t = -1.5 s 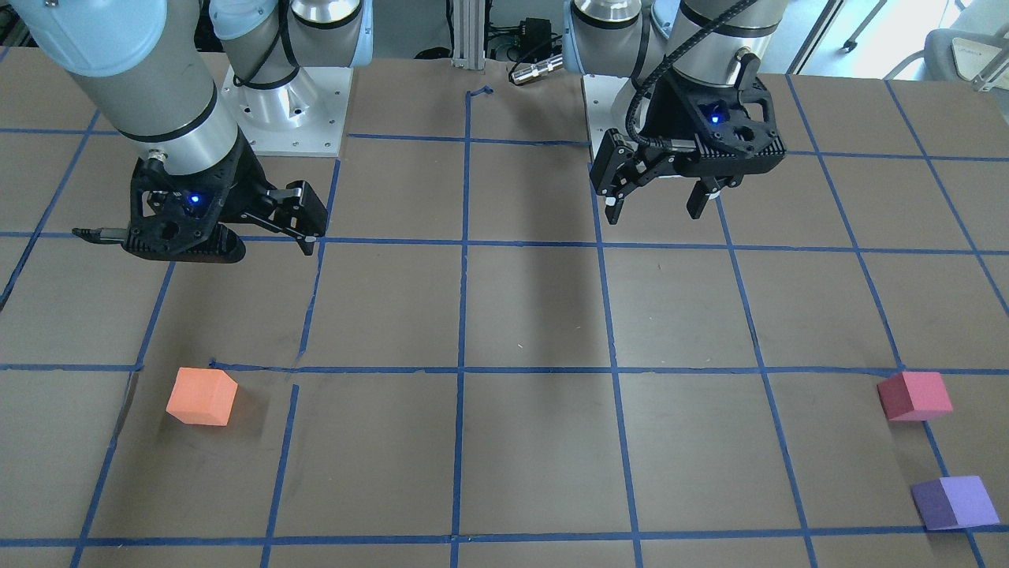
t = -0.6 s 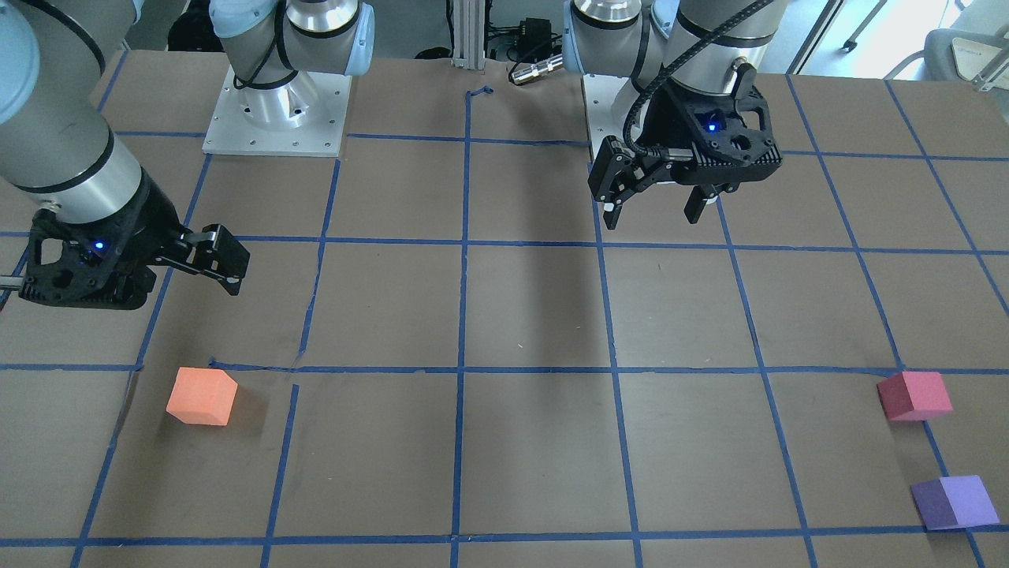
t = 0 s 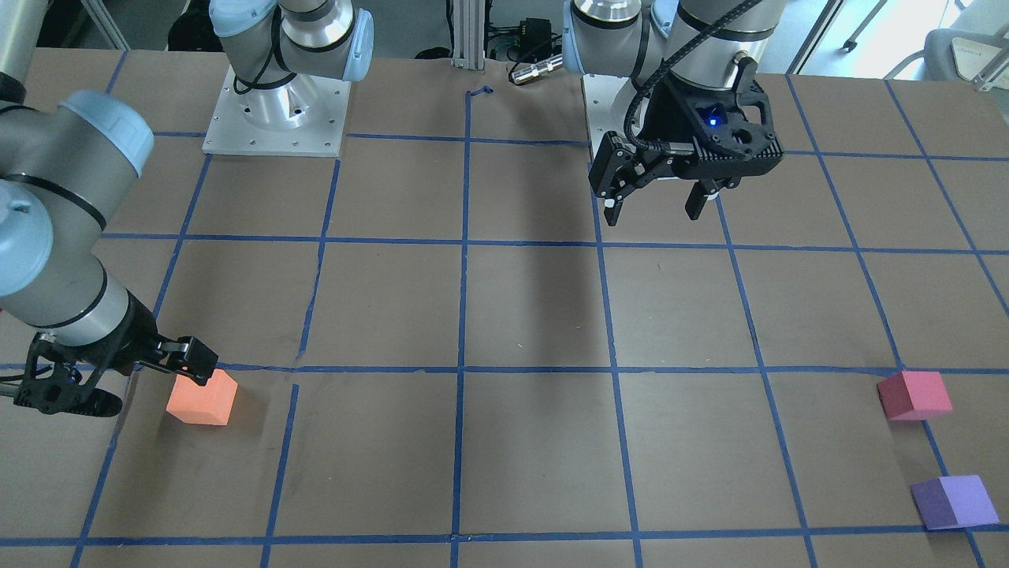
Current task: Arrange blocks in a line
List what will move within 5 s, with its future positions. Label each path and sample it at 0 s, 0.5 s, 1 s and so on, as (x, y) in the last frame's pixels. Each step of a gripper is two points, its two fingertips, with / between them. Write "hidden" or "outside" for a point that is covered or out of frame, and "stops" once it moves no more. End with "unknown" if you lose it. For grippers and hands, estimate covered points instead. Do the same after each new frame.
orange block: (202, 396) (201, 397) (201, 398) (222, 400) (317, 404) (413, 408) (469, 410) (478, 409) stops
robot's right gripper: (203, 376)/(133, 367) (213, 406)/(152, 395) (222, 405)/(169, 396) (223, 403)/(187, 398) (331, 393)/(293, 391) (457, 408)/(421, 403) (492, 424)/(457, 420) (501, 417)/(465, 415) (501, 417)/(465, 415) (509, 417)/(455, 414) (488, 405)/(424, 403)

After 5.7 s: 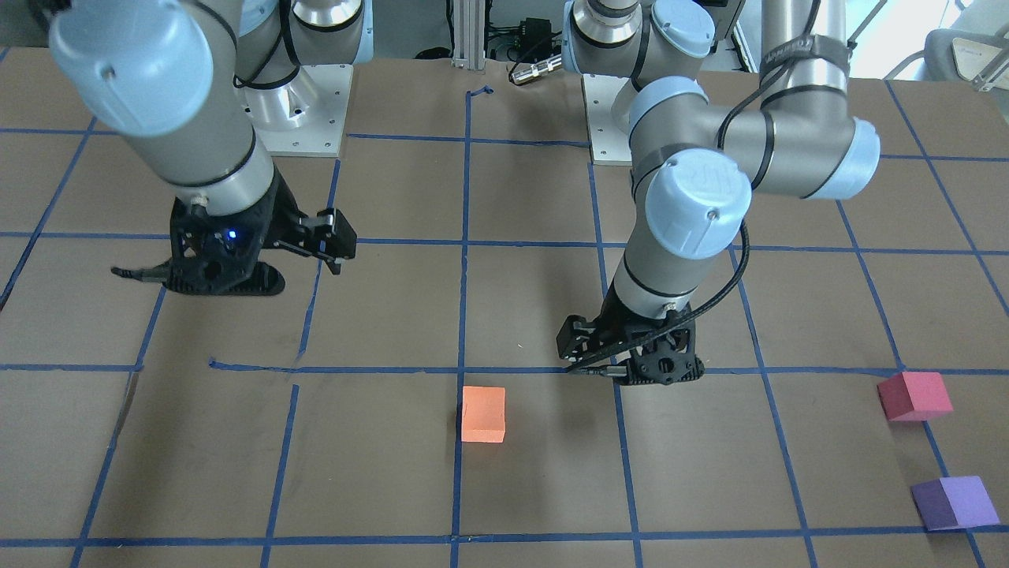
orange block: (482, 413) (482, 413) (482, 413) (486, 412) (490, 411) (534, 413) (674, 423) (814, 433) (880, 429) (924, 424) (951, 437)
robot's left gripper: (640, 355)/(575, 360) (537, 418)/(473, 418) (504, 418)/(442, 412) (517, 420)/(457, 417) (514, 414)/(463, 412) (528, 423)/(493, 424) (686, 453)/(654, 463) (826, 433)/(798, 444) (907, 416)/(877, 428) (931, 421)/(897, 430) (964, 437)/(925, 437)
robot's right gripper: (336, 272)/(258, 272) (327, 202)/(243, 203) (325, 200)/(242, 201) (324, 198)/(241, 199) (319, 200)/(236, 200) (316, 193)/(232, 193) (309, 179)/(224, 177) (306, 181)/(222, 178) stops

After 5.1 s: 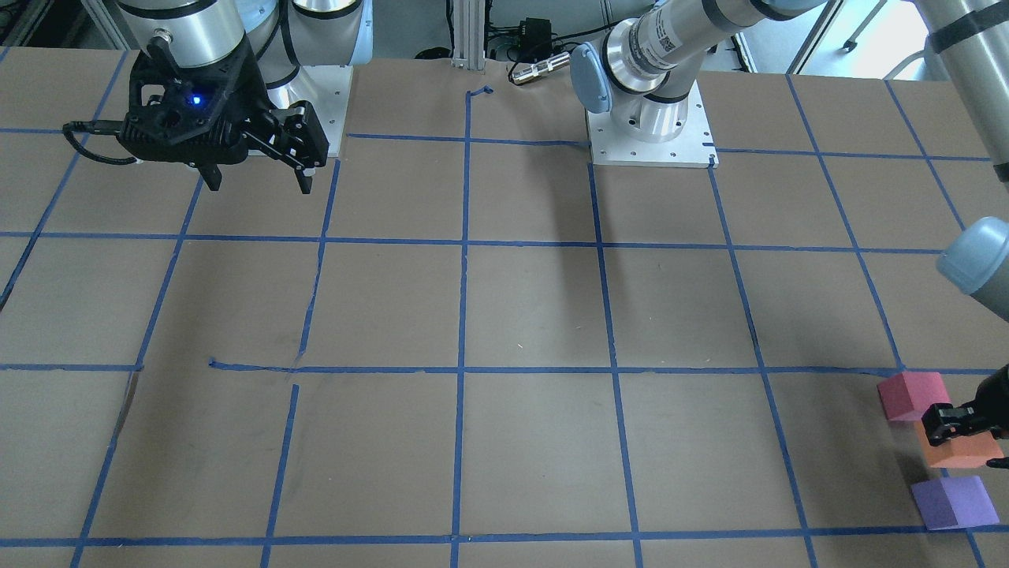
orange block: (959, 440) (967, 444) (975, 448) (961, 449) (947, 450) (933, 451) stops
robot's left gripper: (970, 440)/(932, 440) (990, 451)/(953, 452) (986, 447)/(951, 449) (976, 447)/(942, 449) (954, 451)/(922, 452) (943, 452)/(912, 453) (942, 453)/(911, 453) (942, 452)/(910, 452) (944, 452)/(912, 452) (964, 450)/(909, 450) (993, 422)/(929, 420)

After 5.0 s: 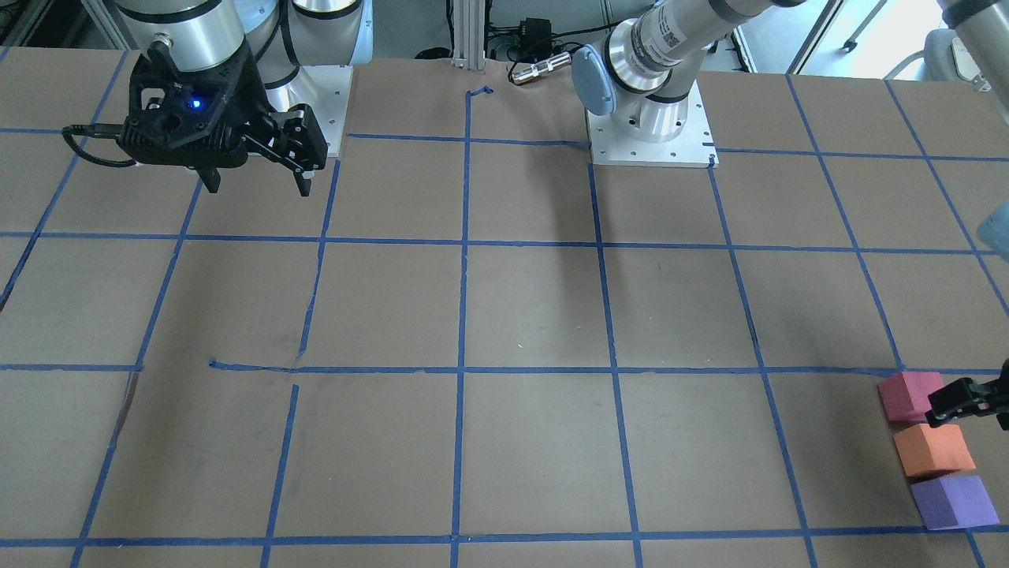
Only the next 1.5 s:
robot's left gripper: (993, 424)/(928, 422) (1004, 284)/(934, 283) (946, 229)/(873, 230) (777, 235)/(697, 236)

